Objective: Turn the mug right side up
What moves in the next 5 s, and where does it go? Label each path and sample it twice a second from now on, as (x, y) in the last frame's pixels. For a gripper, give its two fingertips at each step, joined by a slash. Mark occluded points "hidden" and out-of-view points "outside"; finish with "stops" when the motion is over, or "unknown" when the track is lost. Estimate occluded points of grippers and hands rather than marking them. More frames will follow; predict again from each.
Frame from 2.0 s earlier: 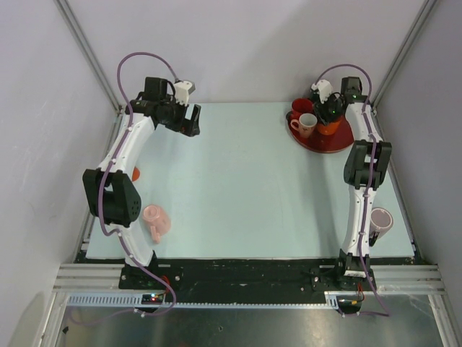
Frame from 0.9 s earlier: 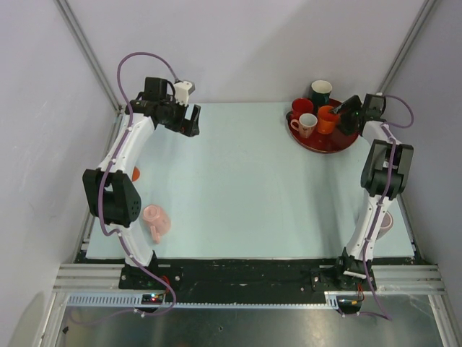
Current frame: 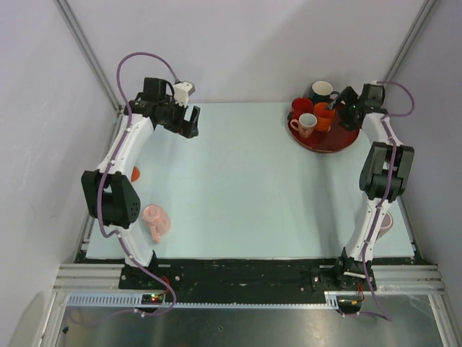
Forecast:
tall pink mug: (156, 221) (156, 221) hidden hidden hidden hidden (196, 129) (221, 142) (225, 144) (283, 119) (348, 99)
robot's left gripper: (177, 124)/(197, 133) (151, 164)/(166, 185) (164, 218)/(147, 238) (163, 217)/(147, 235) (173, 198)/(160, 214) (166, 209)/(165, 210) (207, 126)/(208, 129) (235, 126)/(235, 129) (240, 130)/(240, 133) (217, 92)/(235, 118) (184, 118)/(206, 137)
robot's right gripper: (325, 108)/(338, 122) (300, 110)/(323, 113) (263, 165)/(282, 155) (269, 171)/(288, 160) (269, 172)/(287, 161) (268, 172)/(286, 161) (274, 149)/(290, 142) (267, 138)/(275, 124) (235, 141)/(237, 129) (271, 120)/(271, 120) (361, 104)/(361, 104)

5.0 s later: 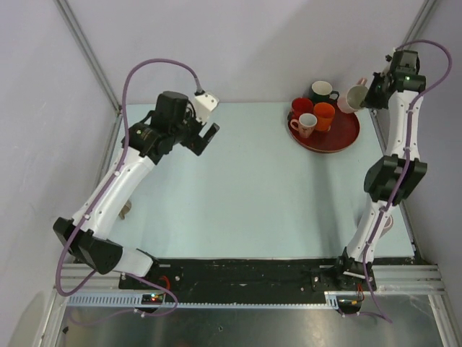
tall pink mug: (353, 98) (351, 116) (348, 114) (347, 112) (343, 109) (342, 108) (342, 107) hidden hidden hidden hidden
brown striped mug: (120, 204) (120, 204) (120, 204) (120, 204) (120, 204) (120, 204) (120, 204) (120, 204) (120, 204) (118, 195) (123, 175)
robot's left gripper: (183, 122)/(205, 140) (176, 130)/(198, 146) (176, 122)/(198, 138) (173, 119)/(196, 135) (170, 118)/(192, 133) (168, 116)/(191, 131) (149, 130)/(173, 142) (96, 194)/(120, 192) (113, 223)/(127, 219) (117, 210)/(118, 210) (121, 192)/(121, 192)
robot's right gripper: (363, 105)/(364, 105) (358, 124)/(359, 125) (355, 122)/(357, 123) (353, 108)/(359, 112) (350, 104)/(355, 109) (345, 100)/(352, 108) (352, 81)/(370, 93) (311, 114)/(332, 120) (287, 125)/(308, 127) (290, 126)/(312, 127) (287, 129)/(310, 130)

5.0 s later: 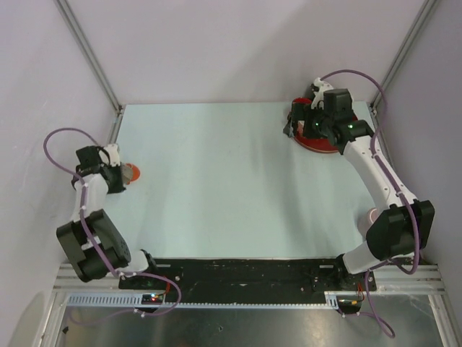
brown striped mug: (123, 173) (169, 130) (197, 119) (197, 114) (288, 102) (328, 131) (325, 134) stops
robot's left gripper: (122, 189)/(122, 189) (166, 147)/(166, 148) (195, 137)/(195, 137) (198, 132)/(199, 133) (167, 143)/(189, 152) (153, 149)/(176, 157) (153, 150)/(176, 158) (152, 151)/(175, 158) (136, 154)/(160, 158) (120, 168)/(143, 166) (120, 170)/(138, 169)
robot's right gripper: (284, 131)/(307, 131) (217, 142)/(231, 139) (206, 121)/(209, 119) (202, 114)/(202, 114) (286, 108)/(286, 107) (330, 135)/(330, 135) (327, 140)/(327, 140) (322, 139)/(322, 139) (323, 141)/(327, 121) (325, 127)/(337, 105) (321, 134)/(334, 113)

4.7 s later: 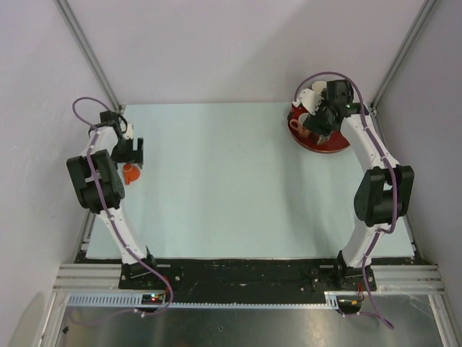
small orange cup: (131, 173) (129, 175) (134, 178) (153, 173) (170, 146) (181, 132) (189, 132) (270, 115) (308, 116) (331, 123) (350, 129)
robot's left gripper: (118, 169)/(141, 168) (122, 172)/(137, 172) (128, 174)/(142, 174) (147, 170)/(160, 169) (165, 142)/(176, 141) (177, 129)/(187, 128) (182, 126)/(192, 124) (159, 125)/(179, 123) (149, 130)/(171, 131) (143, 141)/(166, 143) (141, 141)/(165, 143)
robot's right gripper: (323, 131)/(336, 110) (321, 132)/(334, 111) (312, 131)/(327, 110) (213, 136)/(227, 122) (186, 145)/(192, 145) (184, 134)/(186, 133) (190, 133)/(190, 133) (263, 119)/(263, 119) (345, 120)/(345, 120) (347, 127)/(347, 126) (346, 134)/(346, 134)

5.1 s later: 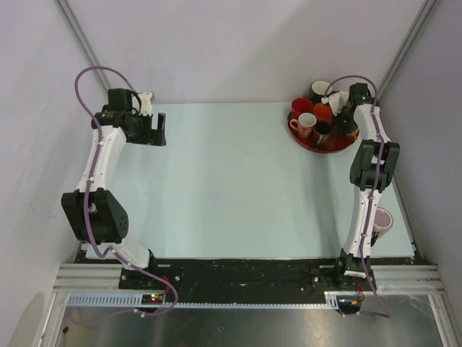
mauve mug with black handle: (375, 223) (375, 223) (375, 223) (375, 223) (375, 223) (375, 225) (367, 211) (330, 186) (327, 183) (326, 183) (320, 187)
robot's left gripper: (141, 141)/(165, 143) (140, 141)/(164, 144) (140, 141)/(164, 144) (142, 139)/(166, 142) (144, 137)/(168, 141) (152, 141)/(174, 146) (150, 145)/(173, 150) (146, 147)/(170, 153) stops
robot's right gripper: (346, 135)/(346, 134) (345, 136)/(350, 132) (345, 137)/(358, 127) (355, 121)/(380, 111) (369, 156)/(395, 168) (385, 212)/(395, 236) (370, 199)/(380, 223) (326, 178)/(341, 197) (356, 167)/(366, 190) (339, 165)/(340, 185) (330, 176)/(330, 178)

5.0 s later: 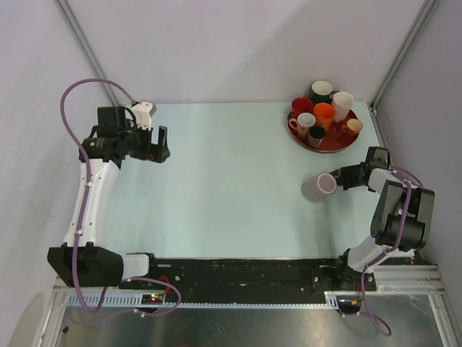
mauve mug with black handle: (320, 187) (288, 171) (251, 136) (248, 129) (234, 135) (202, 165) (202, 172) (202, 174) (244, 161) (314, 136) (339, 126)
robot's left gripper: (145, 148)/(169, 154) (158, 147)/(180, 154) (215, 117)/(223, 138) (245, 132)/(246, 143) (235, 144)/(235, 145) (193, 176)/(192, 178) (191, 177)/(189, 178) (193, 173)/(191, 173) (210, 158)/(191, 170) (198, 140)/(188, 166) (168, 148)/(178, 174)
robot's right gripper: (329, 176)/(329, 177) (288, 152)/(290, 154) (249, 113)/(250, 113) (245, 106)/(246, 105) (255, 110)/(269, 103) (244, 119)/(268, 111) (216, 164)/(237, 149) (204, 168)/(224, 155) (245, 157)/(246, 157) (326, 138)/(327, 139) (354, 124)/(355, 124)

